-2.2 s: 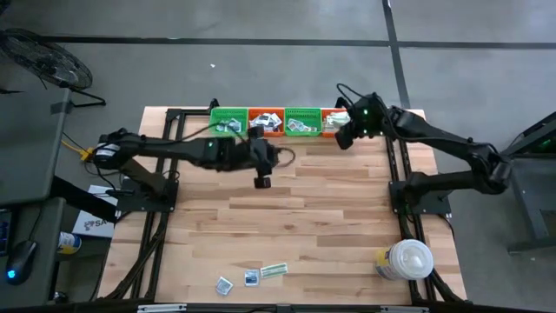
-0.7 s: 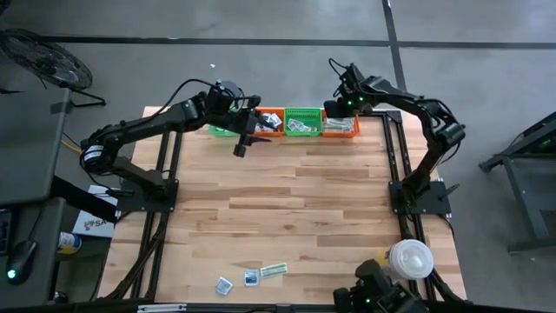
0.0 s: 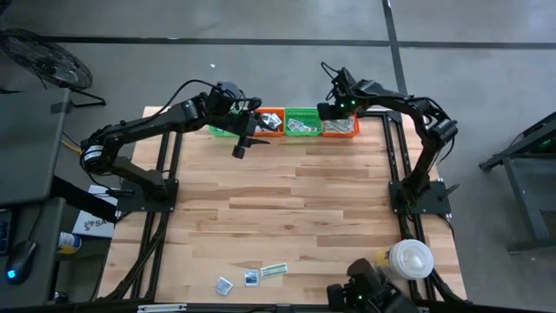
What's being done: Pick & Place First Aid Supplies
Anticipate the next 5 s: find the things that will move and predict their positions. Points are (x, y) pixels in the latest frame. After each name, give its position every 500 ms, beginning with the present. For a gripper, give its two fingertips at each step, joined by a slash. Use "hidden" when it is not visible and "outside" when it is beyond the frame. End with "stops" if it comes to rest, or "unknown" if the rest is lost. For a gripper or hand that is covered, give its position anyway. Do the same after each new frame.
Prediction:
robot's left gripper: (273, 131)/(270, 142) (273, 131)/(270, 142) (273, 131)/(270, 142) (272, 131)/(269, 142) (260, 158)/(256, 169) (259, 198)/(255, 210) (238, 245)/(233, 257) (222, 270)/(215, 280) (227, 274)/(220, 284) (228, 274)/(222, 284) (228, 274)/(224, 280)
robot's right gripper: (330, 119)/(330, 119) (331, 117)/(332, 117) (334, 108)/(338, 108) (329, 105)/(333, 104) (328, 110)/(331, 108) (332, 125)/(334, 121) (329, 141)/(331, 137) (327, 151)/(329, 147) (326, 158)/(328, 153) stops

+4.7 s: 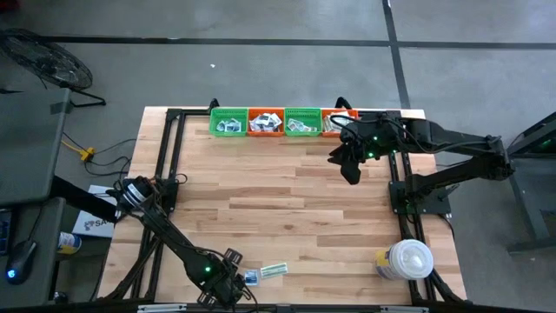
small blue-white square packet: hidden hidden hidden hidden (255, 268) (253, 274) (279, 225) (298, 165) (283, 131) (266, 114) (263, 115)
robot's left gripper: (228, 273)/(223, 283) (227, 277)/(225, 280) (227, 279)/(227, 279) (244, 264)/(244, 264) (263, 264)/(263, 264) (252, 284)/(252, 284) (286, 227)/(286, 227) (301, 160)/(301, 160) (277, 120)/(277, 120) (257, 110)/(258, 110) (259, 117)/(259, 117)
robot's right gripper: (328, 160)/(329, 155) (328, 161)/(330, 156) (328, 165)/(329, 160) (328, 170)/(329, 165) (325, 176)/(326, 171) (321, 177)/(322, 171) (319, 182)/(320, 176) (310, 165)/(312, 158) (314, 149)/(317, 143) (316, 145)/(320, 139) (322, 138)/(326, 132)

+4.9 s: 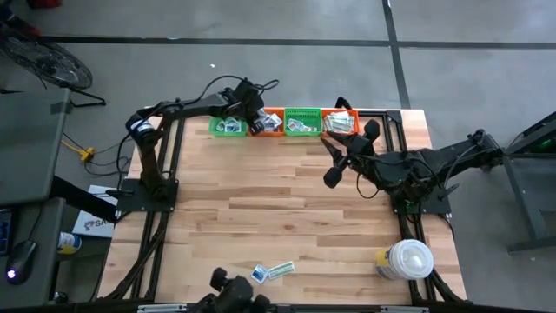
robot's left gripper: (258, 115)/(258, 115) (261, 116)/(261, 116) (254, 119)/(254, 119) (254, 114)/(257, 120) (255, 113)/(256, 121) (247, 130)/(248, 140) (240, 174)/(241, 185) (230, 198)/(231, 210) stops
robot's right gripper: (321, 138)/(326, 132) (321, 138)/(326, 133) (321, 140)/(326, 134) (319, 143)/(323, 138) (312, 163)/(315, 156) (306, 193)/(307, 187) (300, 230)/(299, 223) (294, 268)/(290, 257) (286, 276)/(283, 266) (288, 271)/(286, 261) (294, 270)/(292, 261)

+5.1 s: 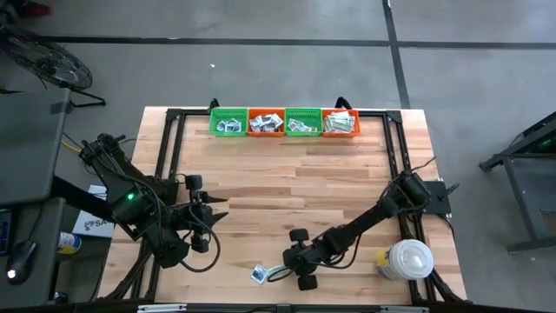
long green-white bandage packet: (280, 270) (279, 269) (284, 265) (290, 247) (297, 219) (313, 172) (330, 129) (338, 119) stops
robot's right gripper: (295, 269)/(293, 262) (295, 265)/(295, 264) (294, 263)/(294, 263) (293, 254)/(293, 254) (302, 225)/(302, 225) (324, 175)/(324, 175) (348, 136)/(348, 136) (353, 115)/(353, 115) (346, 117)/(346, 117) (345, 117)/(346, 116) (345, 116)/(348, 111)

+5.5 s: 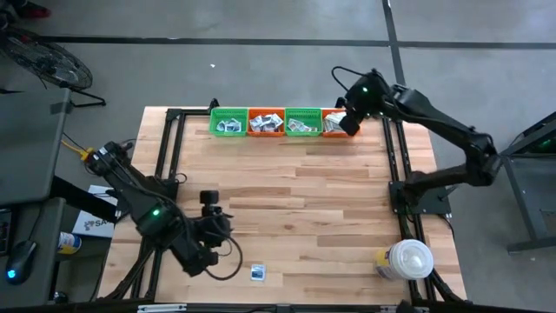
blue square wipe packet: (257, 272) (257, 272) (257, 272) hidden hidden hidden (264, 263) (269, 242) (277, 205) (263, 159) (251, 129)
robot's left gripper: (233, 216)/(233, 227) (254, 245)/(248, 254) (264, 262)/(256, 265) (270, 269)/(261, 269) (268, 268)/(260, 268) (252, 264)/(251, 264) (259, 259)/(259, 259) (271, 249)/(271, 249) (273, 200)/(273, 200) (262, 149)/(262, 149) (236, 117)/(236, 117)
robot's right gripper: (345, 112)/(349, 107) (338, 135)/(341, 129) (333, 166)/(334, 158) (334, 181)/(335, 173) (334, 182)/(336, 175) (334, 181)/(336, 173) (334, 181)/(336, 173) (335, 180)/(336, 172) (339, 166)/(341, 159) (342, 153)/(344, 145) (342, 149)/(344, 142)

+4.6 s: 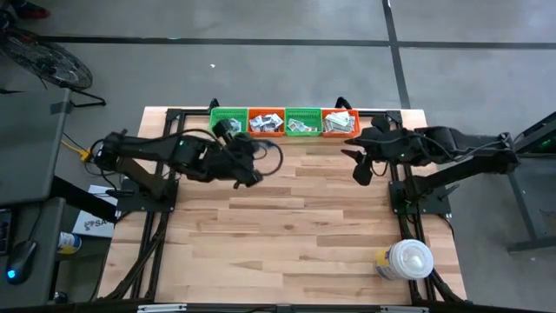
blue square wipe packet: (259, 150) (248, 123) (244, 115) (239, 113) (235, 114) (234, 115) (236, 115) (234, 118) (232, 122) stops
robot's left gripper: (256, 143)/(256, 143) (232, 111)/(232, 111) (238, 100)/(238, 100) (231, 113)/(231, 113) (226, 115)/(226, 115) (229, 118)/(230, 118) (230, 116)/(236, 118) (224, 119)/(230, 123) (225, 118)/(229, 126) (224, 114)/(228, 127) (234, 115)/(240, 129)
robot's right gripper: (341, 151)/(344, 144) (342, 148)/(345, 141) (343, 129)/(348, 123) (349, 116)/(354, 111) (350, 110)/(356, 105) (351, 109)/(356, 104) (346, 116)/(351, 111) (345, 120)/(349, 115) (344, 121)/(348, 116) (344, 121)/(349, 115) (352, 132)/(355, 126)

